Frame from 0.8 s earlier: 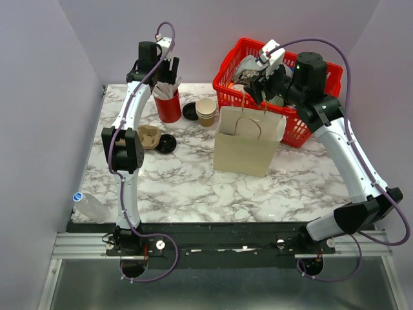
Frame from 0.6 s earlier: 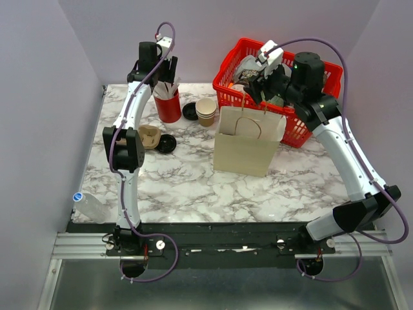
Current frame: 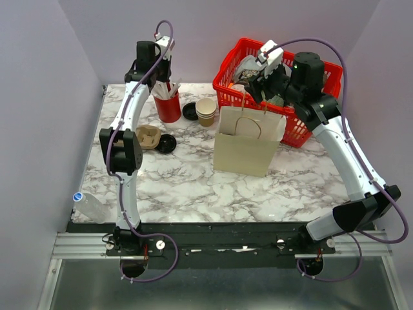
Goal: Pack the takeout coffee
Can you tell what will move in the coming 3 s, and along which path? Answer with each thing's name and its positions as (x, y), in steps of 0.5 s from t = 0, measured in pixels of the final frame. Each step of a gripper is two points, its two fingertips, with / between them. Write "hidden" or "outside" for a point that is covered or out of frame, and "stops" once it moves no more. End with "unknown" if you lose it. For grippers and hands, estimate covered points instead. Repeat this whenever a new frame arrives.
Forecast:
white wrapped straw: (168, 96) (165, 87) (159, 72) (202, 91) (245, 110) hidden hidden
robot's left gripper: (168, 73)/(169, 73) (166, 57)/(166, 57) (154, 34)/(154, 34) (197, 53)/(197, 53) (252, 74)/(252, 74) (248, 56)/(263, 74) (171, 61)/(192, 70)
robot's right gripper: (245, 86)/(260, 72) (246, 85)/(261, 71) (252, 82)/(267, 69) (271, 78)/(291, 66) (283, 96)/(305, 84) (281, 101)/(305, 88) (296, 94)/(326, 87)

